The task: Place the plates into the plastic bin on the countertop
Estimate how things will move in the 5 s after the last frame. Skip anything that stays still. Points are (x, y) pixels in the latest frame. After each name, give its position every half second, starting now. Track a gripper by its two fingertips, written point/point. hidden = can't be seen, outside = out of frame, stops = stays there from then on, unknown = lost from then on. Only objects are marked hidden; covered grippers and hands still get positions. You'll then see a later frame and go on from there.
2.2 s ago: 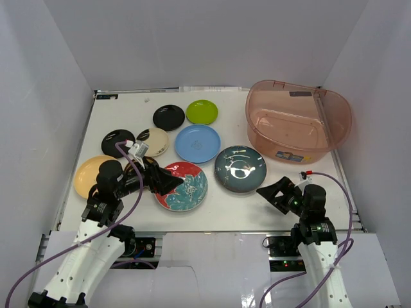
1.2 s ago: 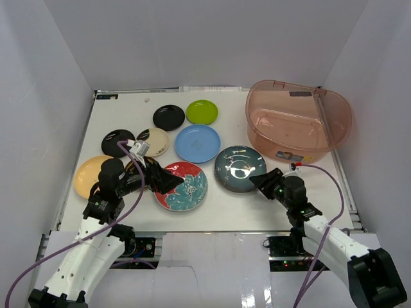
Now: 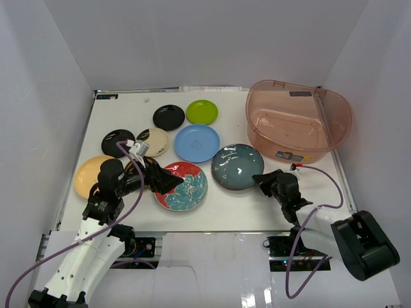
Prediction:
dark teal plate: (238, 167) (246, 136) (258, 102) (283, 114) (283, 130) (283, 134) stops
red plate with teal flower: (181, 186) (181, 186) (181, 186) (181, 186) (181, 186) (183, 186) (187, 185) (197, 192) (205, 198) (223, 154) (264, 113)
robot's left gripper: (171, 172)/(183, 179) (167, 170)/(180, 175) (159, 179)/(171, 175) (149, 195)/(162, 183) (152, 194)/(164, 182) (160, 191)/(165, 186) (165, 190)/(166, 189) (176, 196)/(176, 195) (182, 196)/(183, 195) (179, 174)/(186, 172) (158, 164)/(173, 166)
robot's right gripper: (255, 177)/(255, 177) (257, 185)/(257, 185) (278, 109)/(279, 109) (311, 116)/(311, 117) (297, 132)/(299, 135) (296, 117)/(308, 131) (249, 159)/(261, 162) (227, 200)/(238, 201) (225, 198)/(233, 199) (228, 171)/(228, 171) (303, 99)/(304, 100)

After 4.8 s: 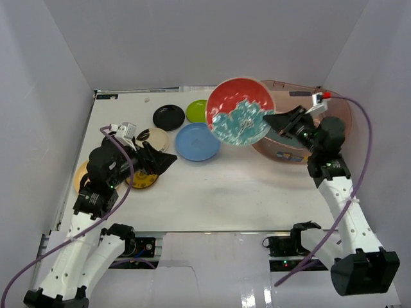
red plate with teal flower: (240, 112) (288, 113) (285, 131) (285, 134) stops
light blue plate: (198, 142) (198, 142) (198, 142) (198, 142) (198, 142) (198, 142) (198, 142) (206, 147) (240, 101) (287, 115) (288, 133)
robot's left gripper: (163, 153)/(177, 156) (159, 168)/(174, 170) (160, 169)/(175, 171) (160, 169)/(175, 171) (160, 169)/(175, 171) (156, 168)/(172, 169) (147, 167)/(163, 165) (146, 167)/(162, 165) (145, 167)/(161, 165) (137, 168)/(153, 163) (123, 167)/(137, 160)
robot's right gripper: (265, 116)/(265, 116) (310, 116)/(310, 117) (302, 134)/(302, 134) (297, 131)/(312, 144) (309, 122)/(327, 133) (228, 117)/(233, 115) (195, 164)/(205, 148) (197, 161)/(197, 161) (219, 123)/(219, 123) (268, 120)/(268, 120) (250, 129)/(268, 126)

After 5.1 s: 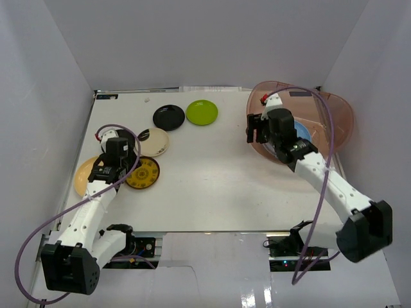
pale orange plate: (98, 177) (98, 177) (96, 176) (111, 162) (167, 165) (188, 175) (189, 172) (208, 146) (300, 100) (288, 131) (286, 134)
robot's left gripper: (121, 167)/(135, 160) (116, 164)/(122, 161) (118, 165)/(118, 165) (126, 150)/(126, 150) (184, 167)/(184, 167) (202, 181)/(202, 181) (201, 185)/(201, 186) (182, 165)/(198, 176) (148, 158)/(169, 156) (124, 157)/(142, 146) (111, 163)/(124, 147)
robot's right gripper: (247, 131)/(264, 127) (230, 165)/(243, 158) (222, 169)/(234, 160) (215, 174)/(228, 165) (223, 146)/(238, 142) (200, 157)/(215, 155) (195, 170)/(200, 171) (217, 142)/(219, 142) (312, 108)/(314, 110) (300, 124)/(311, 139) (233, 146)/(240, 147)

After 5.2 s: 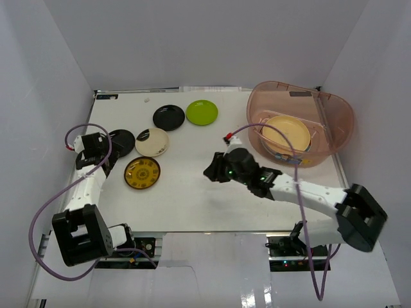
yellow patterned plate with brown rim: (141, 172) (141, 172) (155, 181) (256, 131) (300, 117) (288, 135) hidden (287, 136) stops
cream plate with dark patch: (152, 142) (152, 142) (152, 142) (152, 142) (154, 143) (157, 145) (159, 146) (157, 146) (178, 139) (233, 134) (292, 137)
black plate: (118, 143) (118, 143) (118, 143) (119, 140) (121, 141) (122, 145) (132, 142) (147, 136) (155, 130) (196, 122) (267, 114)
robot's left gripper: (109, 167)/(119, 150) (106, 168)/(112, 152) (106, 159)/(110, 145) (110, 152)/(114, 138) (113, 150)/(113, 150) (114, 160)/(114, 160) (118, 146)/(118, 146) (138, 150)/(138, 150) (139, 142)/(139, 142) (184, 127)/(184, 127) (247, 116)/(247, 116)
robot's right gripper: (205, 171)/(211, 170) (158, 176)/(170, 176) (167, 182)/(167, 182) (273, 111)/(273, 111) (314, 134)/(315, 136) (287, 117)/(301, 126) (200, 157)/(216, 157) (171, 148)/(179, 150) (185, 155)/(185, 155) (295, 110)/(295, 110) (304, 125)/(315, 137)

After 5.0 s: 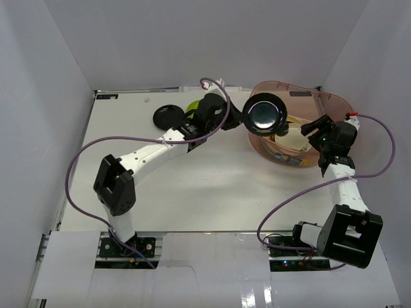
black plate: (265, 114) (283, 120) (288, 135) stops
lime green plate: (202, 112) (202, 112) (202, 112) (202, 112) (202, 112) (202, 112) (205, 109) (231, 103) (281, 103) (288, 128) (290, 137)
black plate: (169, 117) (169, 117) (169, 117) (169, 117) (169, 117) (169, 117) (169, 117) (172, 117) (197, 114) (254, 112) (283, 115)
robot's left gripper: (245, 116)/(245, 116) (272, 116)/(272, 116) (246, 105)/(264, 103) (151, 133)/(159, 123) (149, 133)/(154, 122) (151, 123)/(154, 117) (155, 119)/(155, 119) (154, 128)/(154, 128) (183, 114)/(183, 114) (229, 104)/(229, 104) (274, 113)/(274, 113)
robot's right gripper: (304, 126)/(314, 137) (316, 117)/(323, 125) (298, 117)/(308, 122) (214, 129)/(224, 124) (195, 135)/(203, 125) (197, 127)/(203, 118) (201, 120)/(201, 119) (206, 95)/(206, 95) (270, 124)/(273, 123) (297, 110)/(298, 110) (291, 144)/(291, 144)

